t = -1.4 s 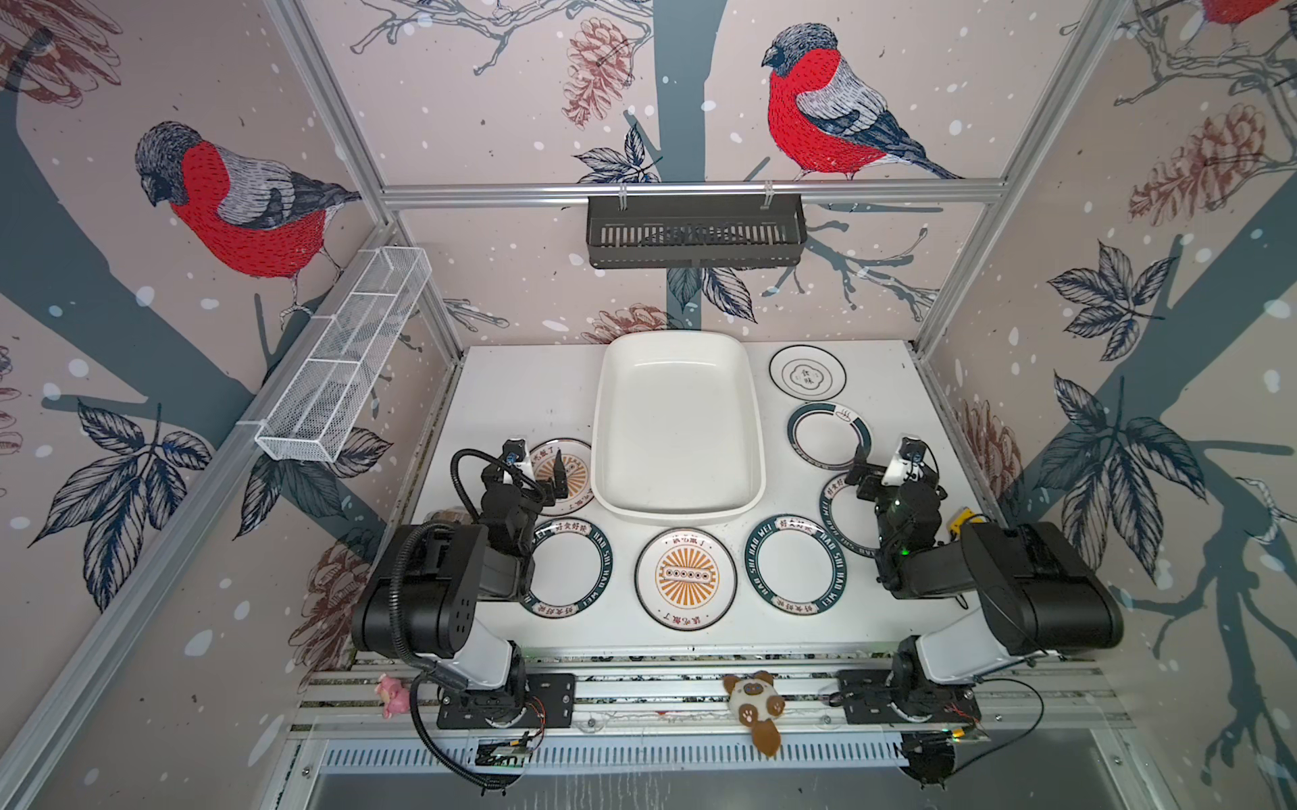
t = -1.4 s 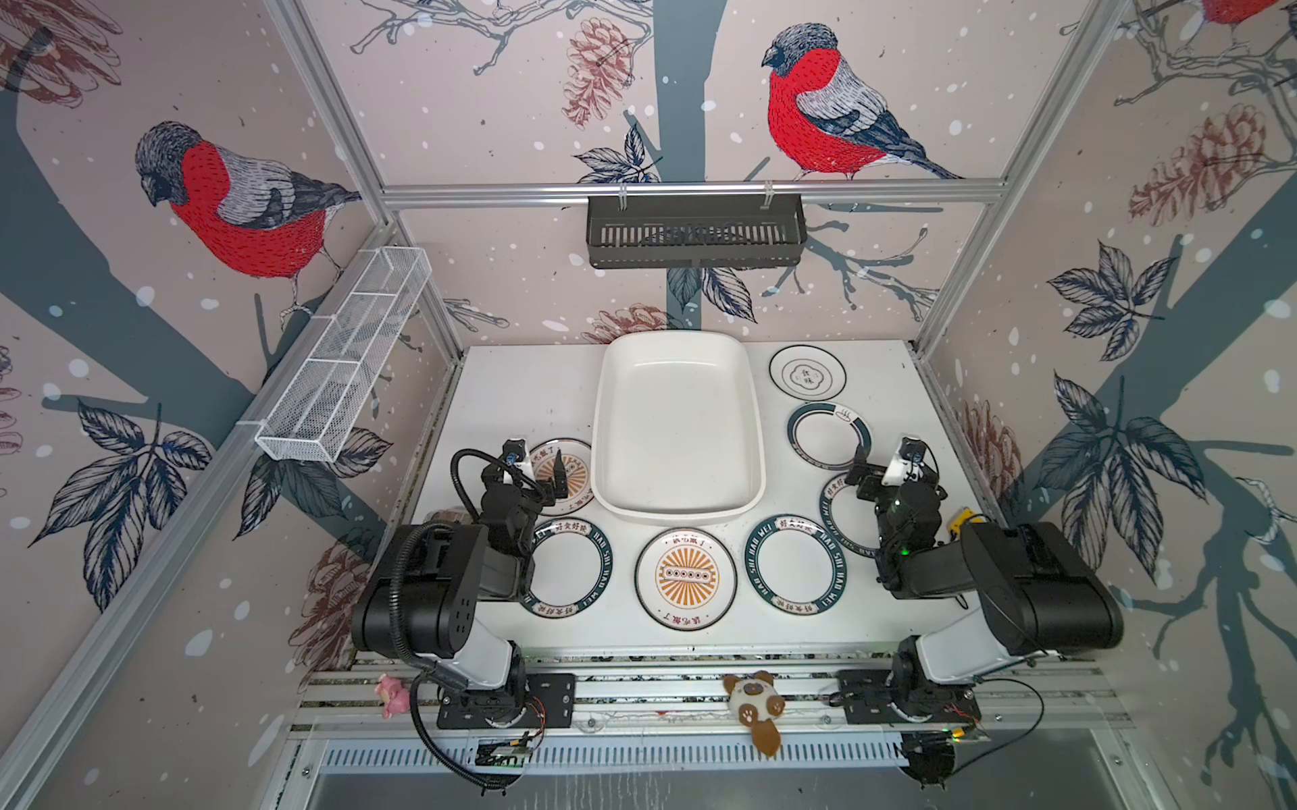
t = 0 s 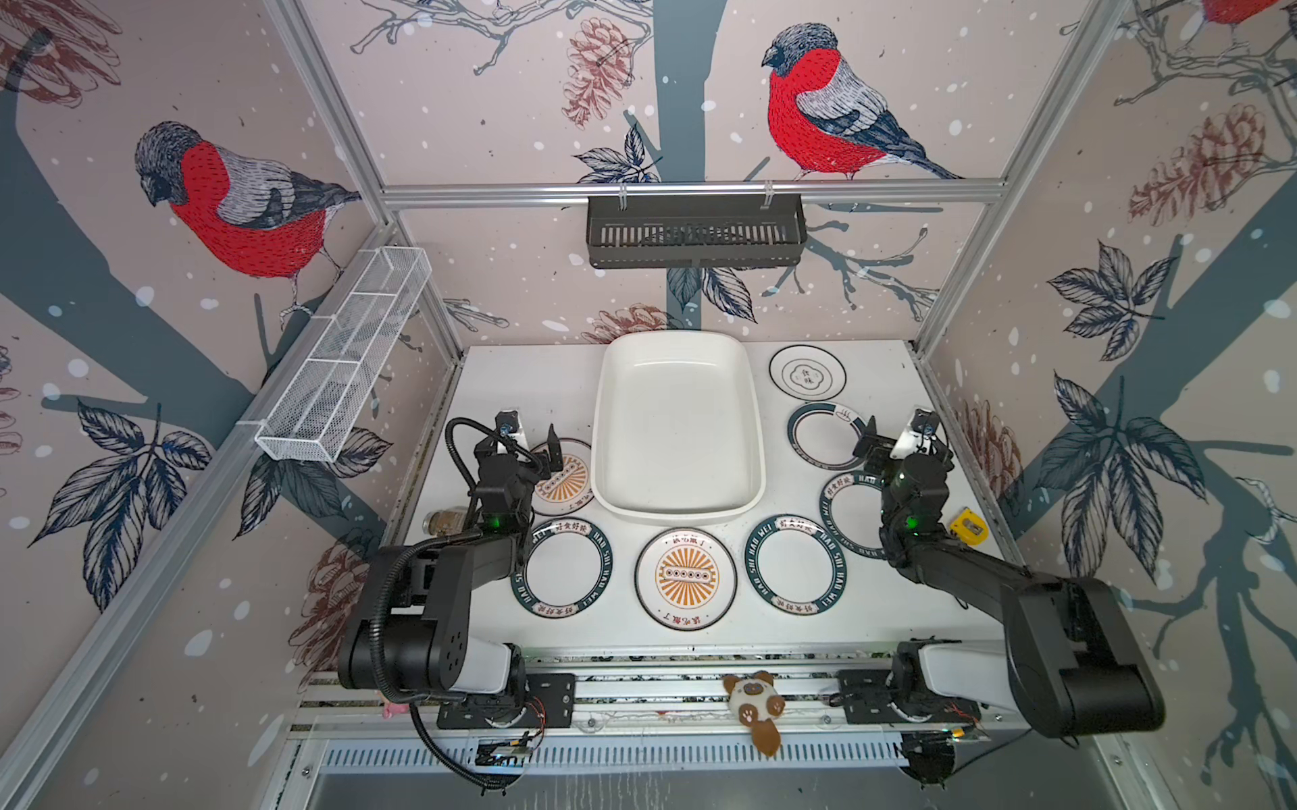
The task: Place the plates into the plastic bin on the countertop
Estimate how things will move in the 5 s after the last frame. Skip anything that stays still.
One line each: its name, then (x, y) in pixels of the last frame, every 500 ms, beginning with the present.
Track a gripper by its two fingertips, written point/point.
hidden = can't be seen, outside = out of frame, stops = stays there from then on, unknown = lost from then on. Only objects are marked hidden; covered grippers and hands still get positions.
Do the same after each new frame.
robot's left gripper: (498, 431)/(550, 428) (501, 406)/(552, 407) (531, 388)/(579, 401) (571, 390)/(614, 410) (583, 397)/(623, 418) stops
robot's right gripper: (872, 420)/(926, 433) (876, 395)/(921, 417) (877, 407)/(903, 429) (867, 420)/(891, 441) (863, 434)/(884, 454) (860, 433)/(875, 450) (857, 435)/(870, 449) (859, 440)/(868, 450) stops

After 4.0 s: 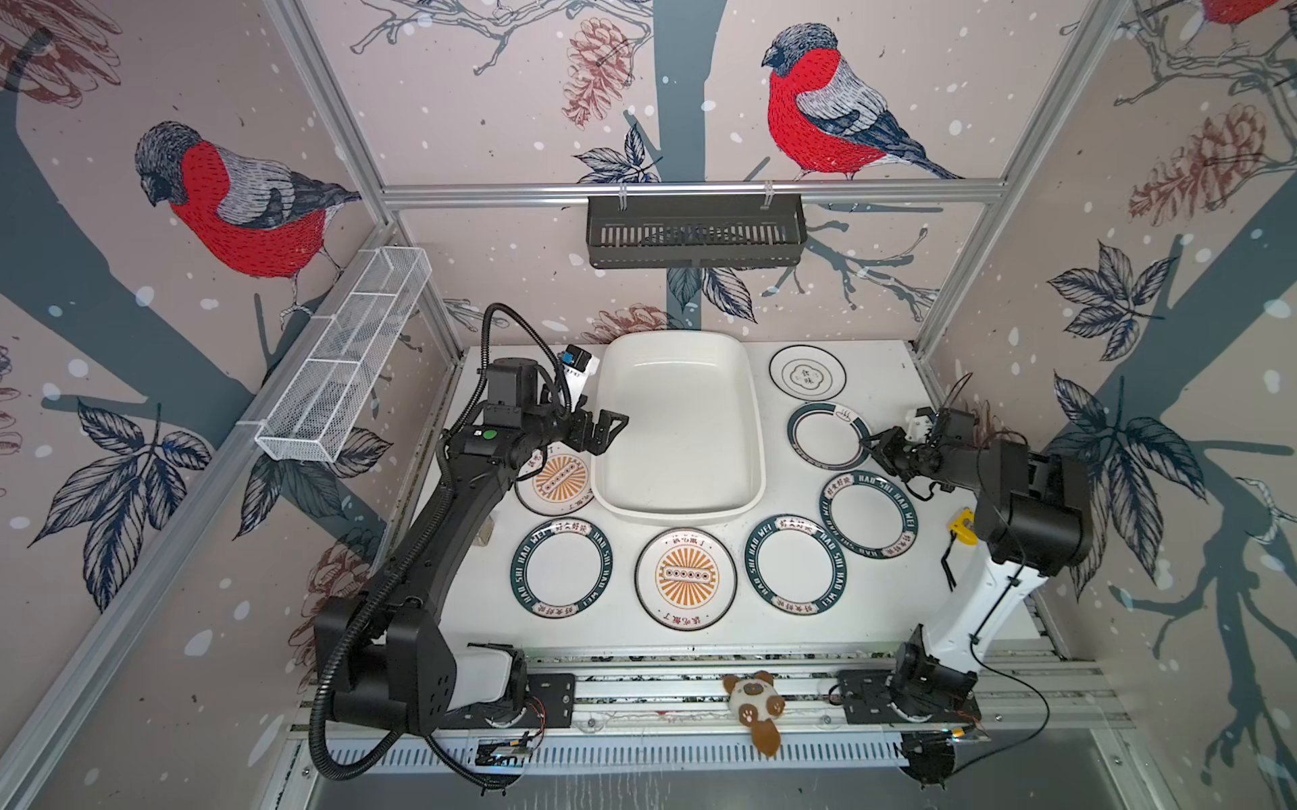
plate with green and red rim: (829, 435) (830, 435) (830, 434) (832, 426) (830, 411) (786, 390) (711, 375) (674, 377) (659, 384) stops
robot's left gripper: (588, 399)/(626, 420) (588, 398)/(626, 419) (588, 399)/(626, 419) (587, 398)/(626, 418) (587, 397)/(626, 418) (581, 383)/(621, 404) stops
robot's right gripper: (861, 442)/(867, 451) (862, 446)/(866, 452) (865, 447)/(867, 449) (871, 436)/(871, 438) (874, 428)/(874, 429) (835, 388)/(836, 389) (747, 366)/(748, 367) (710, 376)/(711, 377) (691, 383)/(692, 384) stops

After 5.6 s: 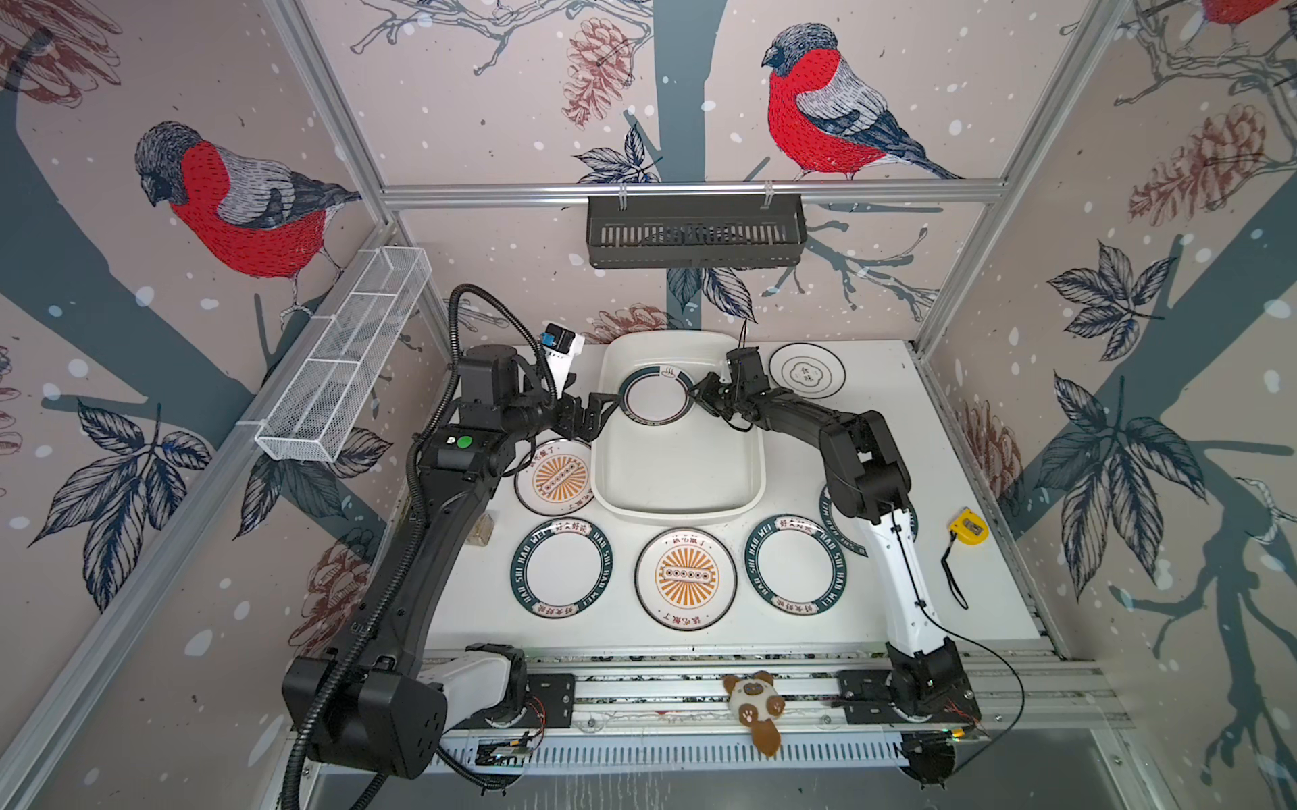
robot's right gripper: (686, 391)/(692, 396) (686, 382)/(699, 391) (687, 367)/(702, 376) (721, 380)/(735, 389) (811, 380)/(822, 394) (837, 387)/(848, 402) (830, 383)/(840, 397) (824, 376)/(833, 388) (832, 384)/(834, 388) (836, 390)/(837, 391) (846, 379)/(847, 380)

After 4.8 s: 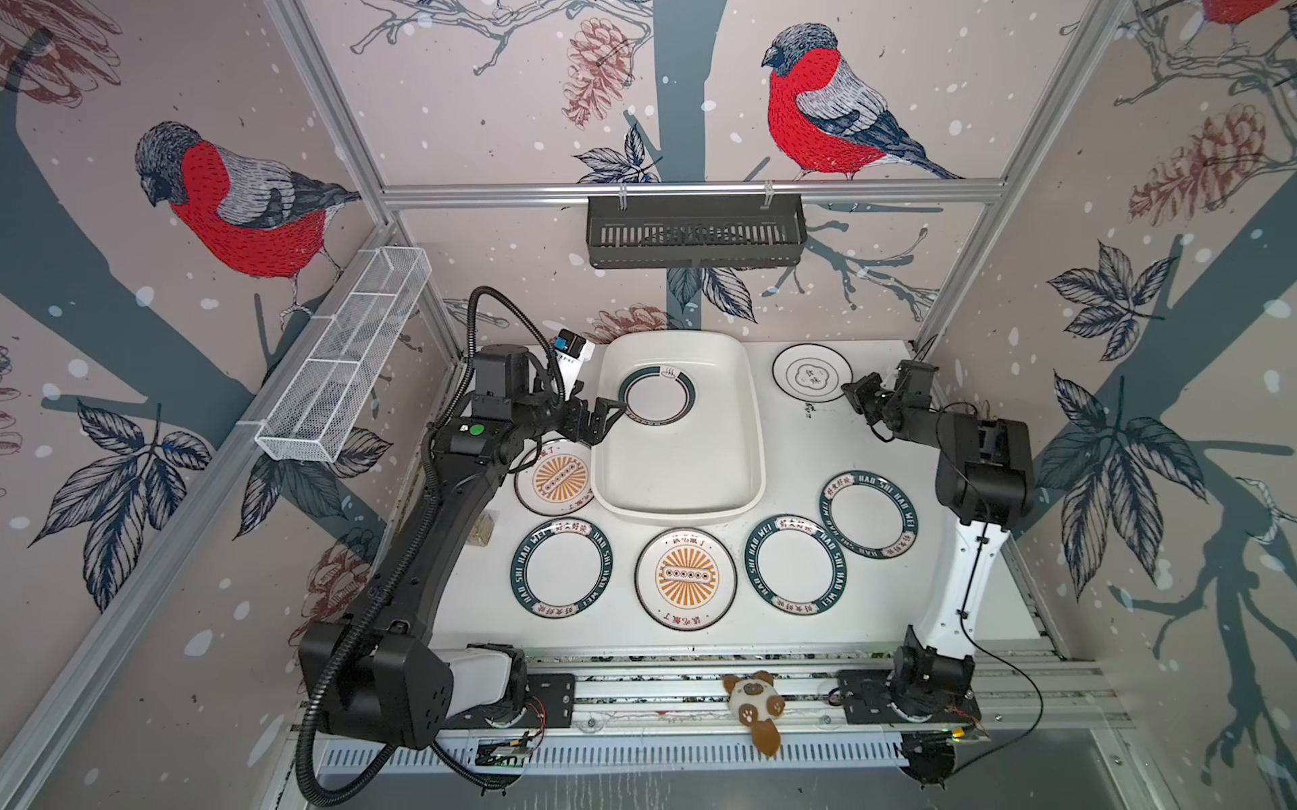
white plate with thin dark rings: (813, 373) (814, 361) (784, 350) (726, 359) (681, 371) (664, 380) (659, 384) stops
robot's right gripper: (842, 386)/(843, 388) (847, 376)/(847, 377) (824, 360)/(824, 361) (764, 363)/(765, 364) (711, 371)/(712, 371) (694, 382)/(695, 383) stops

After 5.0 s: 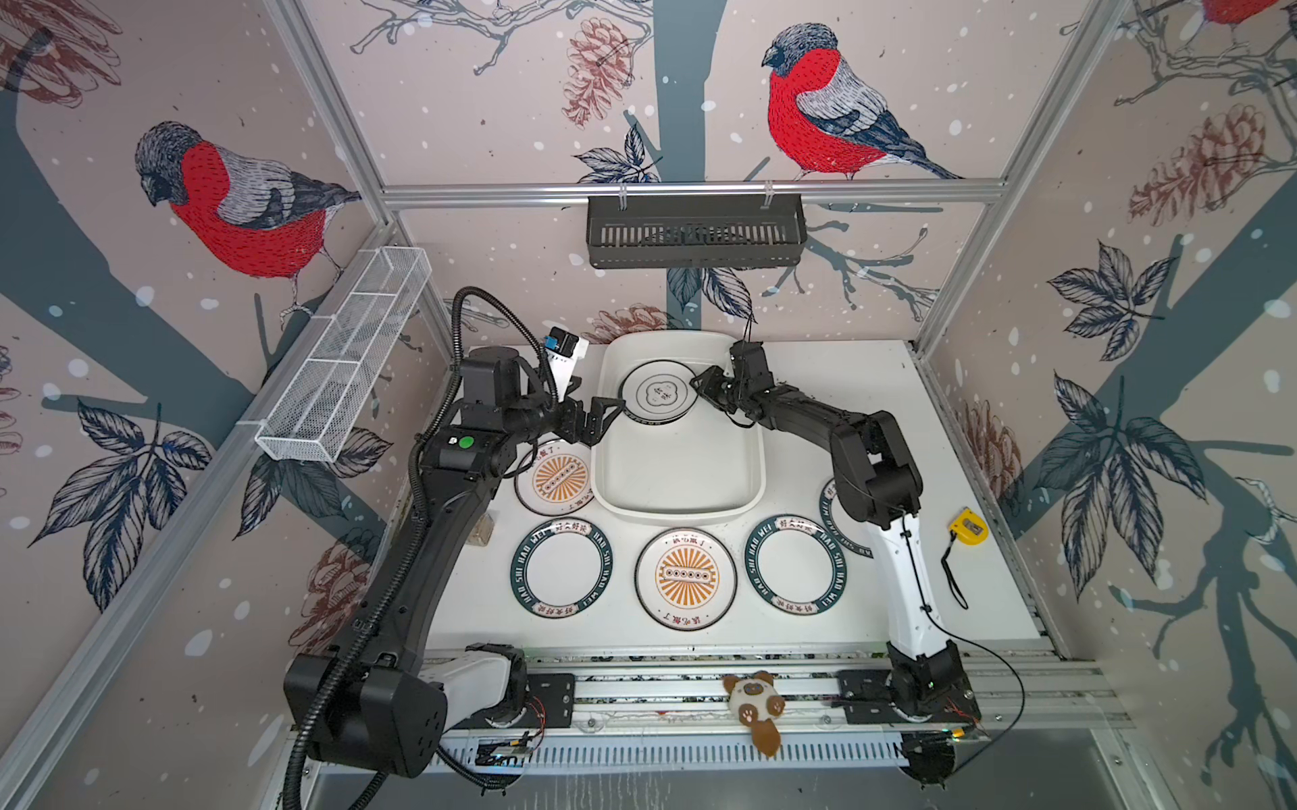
robot's right gripper: (689, 382)/(699, 388) (693, 372)/(703, 379) (757, 370)/(773, 381) (848, 426)/(871, 451) (894, 485)/(914, 522) (886, 528)/(909, 565) (880, 537)/(898, 571) (876, 529)/(888, 554) (873, 527)/(879, 543) (872, 530)/(875, 540) (871, 533)/(872, 536)

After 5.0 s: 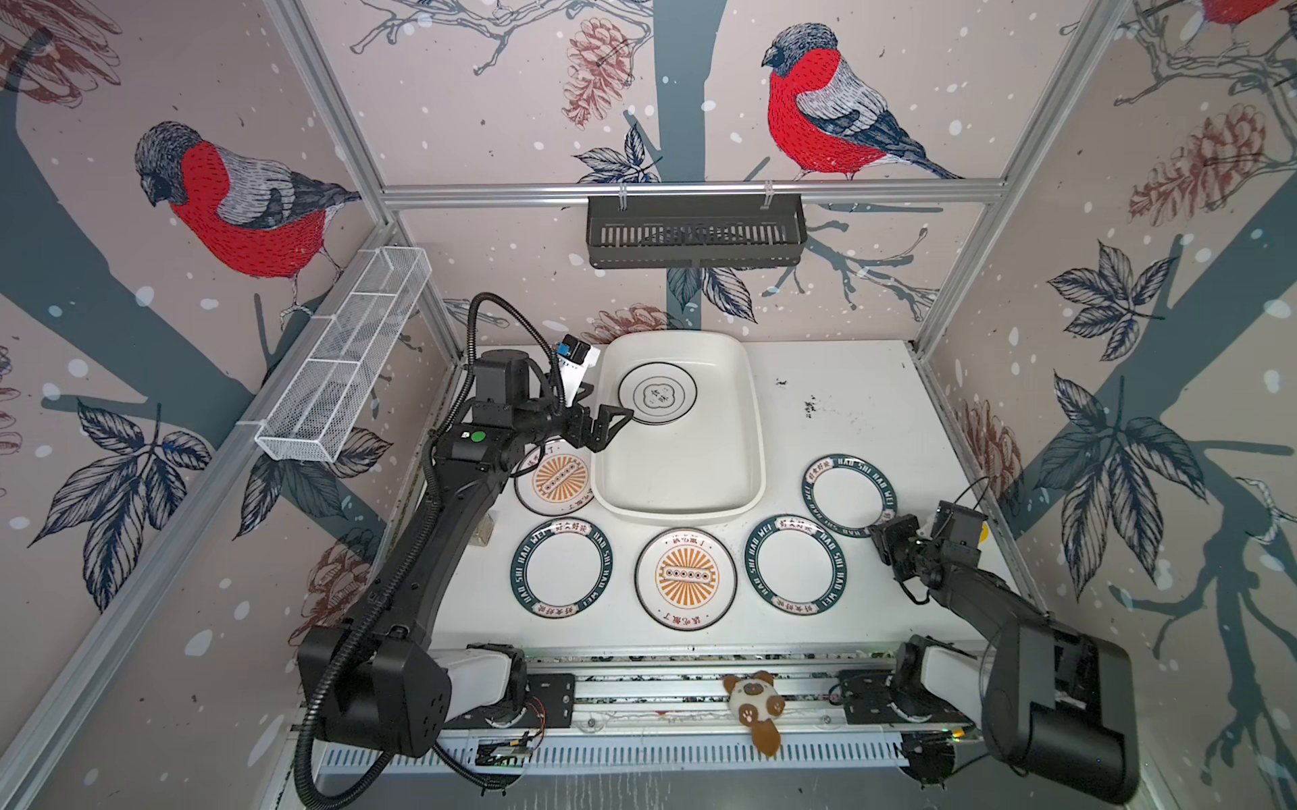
plate with green lettered rim: (849, 496) (847, 496) (851, 492) (861, 463) (845, 421) (796, 379) (719, 364) (671, 377) (657, 381) stops
robot's left gripper: (594, 388)/(631, 413) (594, 388)/(632, 412) (594, 387)/(632, 411) (594, 385)/(632, 409) (593, 385)/(631, 410) (584, 382)/(625, 405) stops
robot's right gripper: (871, 533)/(872, 536) (871, 531)/(871, 534) (875, 523)/(875, 524) (884, 497)/(884, 499) (875, 450)/(875, 452) (831, 405)/(831, 406) (755, 382)/(755, 383) (704, 390)/(705, 391) (687, 390)/(688, 391) stops

